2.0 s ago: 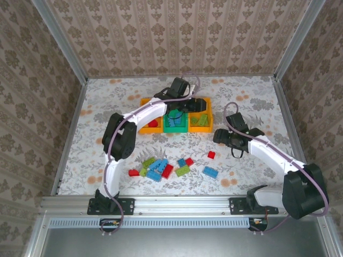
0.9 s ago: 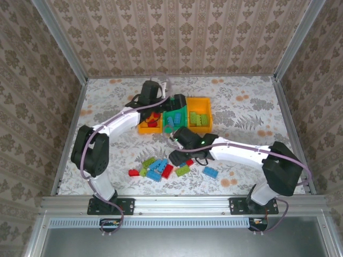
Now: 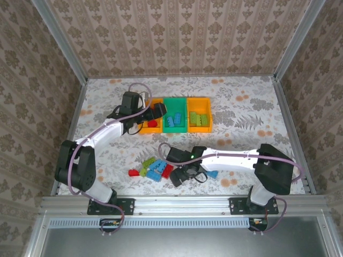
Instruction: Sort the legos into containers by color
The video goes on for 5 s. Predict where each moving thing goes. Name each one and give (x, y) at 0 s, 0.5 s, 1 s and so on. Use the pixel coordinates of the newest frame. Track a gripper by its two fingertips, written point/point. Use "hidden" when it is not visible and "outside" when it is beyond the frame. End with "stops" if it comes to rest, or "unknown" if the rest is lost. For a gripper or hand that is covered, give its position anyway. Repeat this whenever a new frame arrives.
robot's left gripper: (150, 115)/(164, 110) (149, 118)/(163, 112) (147, 119)/(161, 114) (146, 120)/(160, 115) (141, 124)/(156, 119) (133, 142)/(150, 136) (136, 151)/(153, 146) (119, 149)/(136, 140) (109, 152)/(123, 140) stops
robot's right gripper: (177, 180)/(193, 171) (177, 179)/(192, 171) (179, 175)/(190, 169) (179, 164)/(190, 160) (193, 122)/(204, 123) (191, 110)/(203, 111) (189, 111)/(204, 113) (159, 135)/(176, 132) (137, 163)/(153, 155) (143, 166)/(158, 158) (144, 162)/(154, 156)

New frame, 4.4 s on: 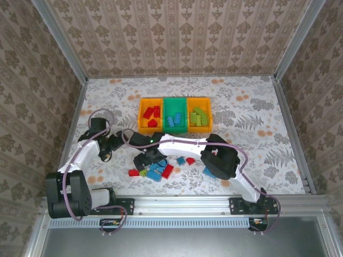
small square red brick: (190, 161) (190, 161) (190, 161) (190, 161) (190, 161) (190, 161) hidden hidden hidden (186, 150) (186, 150)
robot's left gripper: (109, 153)/(124, 141) (110, 153)/(124, 142) (110, 153)/(124, 141) (114, 150)/(129, 140) (130, 143)/(147, 140) (167, 139)/(181, 149) (184, 148)/(194, 161) (186, 154)/(193, 166) (187, 155)/(191, 162) (165, 115)/(172, 119) (153, 115)/(161, 117)
robot's right gripper: (142, 166)/(157, 158) (143, 162)/(155, 155) (150, 157)/(154, 154) (177, 123)/(182, 122) (197, 117)/(204, 117) (196, 114)/(209, 114) (215, 114)/(232, 118) (227, 120)/(243, 127) (227, 124)/(243, 131) (210, 136)/(226, 141) (204, 145)/(220, 149)

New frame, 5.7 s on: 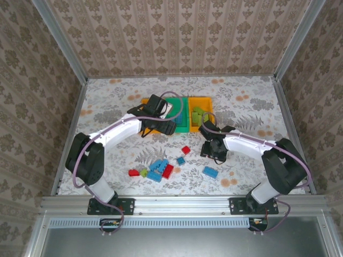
small square red brick: (211, 155) hidden hidden hidden (152, 120) (152, 120) (152, 120) (155, 121) (159, 123) stops
orange bin with red bricks: (152, 115) (152, 115) (152, 115) (152, 115) (152, 115) (152, 115) (152, 115) (156, 116) (160, 118) stops
green bin with blue bricks: (176, 115) (176, 115) (176, 115) (176, 115) (176, 115) (176, 115) (176, 115) (180, 115) (184, 115) stops
orange bin with green bricks: (201, 114) (201, 114) (201, 114) (201, 114) (201, 114) (201, 114) (201, 114) (204, 114) (208, 113) stops
robot's left gripper: (157, 121)/(171, 128) (154, 121)/(169, 128) (125, 126)/(143, 125) (121, 133)/(139, 130) (120, 155)/(138, 150) (123, 172)/(141, 166) (120, 173)/(137, 166) (123, 181)/(136, 165) (131, 179)/(137, 163) (132, 175)/(136, 164) (133, 173)/(136, 166)
robot's right gripper: (205, 155)/(217, 158) (206, 151)/(212, 152) (164, 118)/(169, 118) (151, 111)/(157, 112) (149, 110)/(160, 113) (156, 109)/(167, 112) (162, 114)/(173, 118) (169, 115)/(180, 118) (180, 113)/(191, 118) (176, 114)/(187, 119) (177, 113)/(188, 117)

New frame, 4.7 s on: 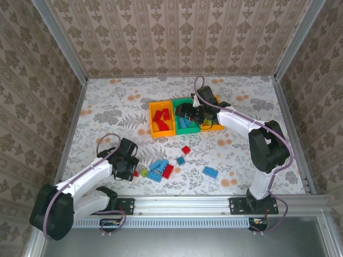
rounded red brick: (133, 173) (135, 169) (134, 156) hidden hidden hidden (157, 118) stops
robot's left gripper: (132, 175)/(135, 166) (133, 171)/(135, 166) (131, 160)/(133, 156) (150, 114)/(153, 112) (166, 115)/(169, 113) (160, 115)/(170, 112) (152, 112)/(166, 106) (142, 117)/(155, 111) (135, 123)/(150, 117) (133, 126)/(148, 120) (132, 127)/(147, 120)
robot's right gripper: (176, 113)/(187, 118) (178, 113)/(189, 118) (179, 119)/(192, 122) (183, 141)/(196, 140) (182, 150)/(195, 146) (182, 152)/(192, 148) (185, 152)/(190, 149) (175, 139)/(181, 138) (162, 113)/(167, 114) (159, 111)/(167, 113) (156, 110)/(169, 113)

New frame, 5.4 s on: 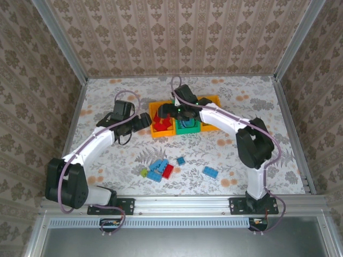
long blue brick: (210, 172) (210, 172) (210, 172) (210, 172) (205, 162) (196, 145) (187, 121) (186, 115) (188, 118) stops
robot's left gripper: (132, 127)/(147, 121) (132, 128)/(148, 121) (135, 128)/(151, 121) (135, 128)/(151, 122) (135, 128)/(151, 122) (133, 127)/(149, 121) (136, 130)/(153, 127) (155, 135)/(170, 143) (171, 147)/(182, 160) (177, 153)/(184, 167) (179, 157)/(184, 168)
robot's right gripper: (160, 114)/(176, 116) (188, 138)/(206, 135) (203, 167)/(221, 160) (204, 174)/(218, 167) (206, 173)/(211, 170) (194, 156)/(200, 155) (183, 115)/(188, 116) (183, 111)/(189, 112) (179, 111)/(193, 114) (183, 108)/(199, 111) (203, 112)/(219, 118)

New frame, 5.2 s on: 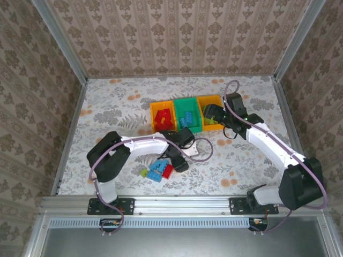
robot's left gripper: (179, 158)/(183, 168) (181, 160)/(183, 165) (184, 143)/(187, 147) (183, 108)/(188, 111) (181, 111)/(190, 113) (174, 110)/(189, 113) (155, 114)/(171, 115) (148, 116)/(164, 116) (144, 117)/(161, 117) (143, 119)/(160, 120) (136, 121)/(153, 120)
robot's right gripper: (208, 111)/(224, 118) (219, 115)/(235, 125) (221, 123)/(237, 132) (218, 137)/(234, 144) (213, 140)/(229, 147) (194, 150)/(211, 147) (169, 175)/(183, 162) (164, 178)/(174, 162) (164, 181)/(173, 165) (167, 176)/(172, 165) (168, 148)/(176, 140)

